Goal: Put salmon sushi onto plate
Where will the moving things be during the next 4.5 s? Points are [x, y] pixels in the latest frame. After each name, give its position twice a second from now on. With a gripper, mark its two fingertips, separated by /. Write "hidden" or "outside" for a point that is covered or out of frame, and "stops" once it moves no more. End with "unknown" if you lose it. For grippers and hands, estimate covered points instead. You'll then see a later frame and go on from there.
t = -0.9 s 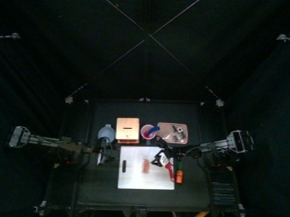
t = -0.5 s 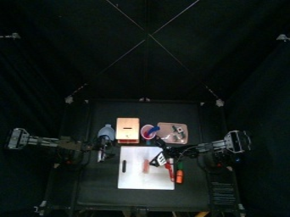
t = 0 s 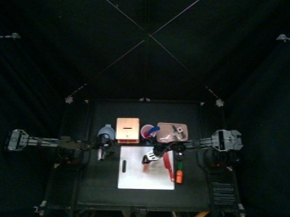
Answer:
right gripper: [142, 163]/[145, 164] [145, 160]/[150, 161] [142, 162]/[149, 163] [140, 165]/[148, 165] [143, 163]/[149, 164] [144, 162]/[149, 163] [144, 162]/[149, 162] [152, 157]/[157, 158] [157, 139]/[162, 140] [161, 137]/[166, 138]

